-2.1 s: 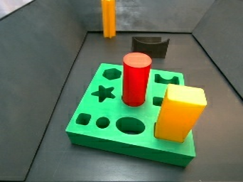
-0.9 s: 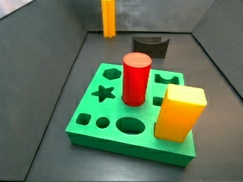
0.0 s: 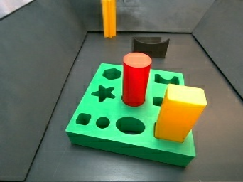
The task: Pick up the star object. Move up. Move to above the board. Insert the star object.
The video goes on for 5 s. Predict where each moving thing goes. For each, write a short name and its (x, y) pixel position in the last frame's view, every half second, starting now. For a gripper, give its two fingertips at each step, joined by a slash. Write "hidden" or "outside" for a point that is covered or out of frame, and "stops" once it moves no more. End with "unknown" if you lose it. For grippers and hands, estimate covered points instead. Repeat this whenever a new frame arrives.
orange star peg: (109, 18) (109, 18) (112, 17) (111, 17) (111, 14) (111, 10) hidden hidden hidden hidden (104, 1)
gripper: (124, 3)/(104, 4) (123, 8)/(103, 9) (117, 8)/(108, 8) (116, 8)/(108, 9) (117, 2)/(108, 3) outside outside outside outside outside outside

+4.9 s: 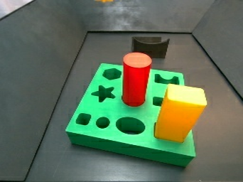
orange star peg: (104, 1) (104, 4) (106, 8) (100, 15) (96, 27) (97, 43) (99, 49) (100, 61) (102, 64) (107, 62) (108, 63)
green shape board: (133, 114) (133, 114) (133, 114) (133, 114) (133, 114) (133, 114) (133, 114) (133, 114) (133, 113) (137, 112) (137, 113)
gripper: outside outside outside outside outside (112, 35)/(95, 29) (113, 41)/(97, 34) (112, 55)/(99, 47) (111, 57)/(104, 48) (115, 55)/(112, 45) (113, 55)/(115, 45)

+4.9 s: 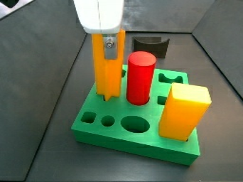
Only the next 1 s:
orange star peg: (108, 61) (108, 69) (108, 76)
green shape board: (137, 112) (137, 116) (137, 119)
yellow rectangular block: (184, 111) (183, 116) (181, 120)
gripper: (113, 55)/(114, 45) (112, 63)/(116, 53) (108, 75)/(114, 64)

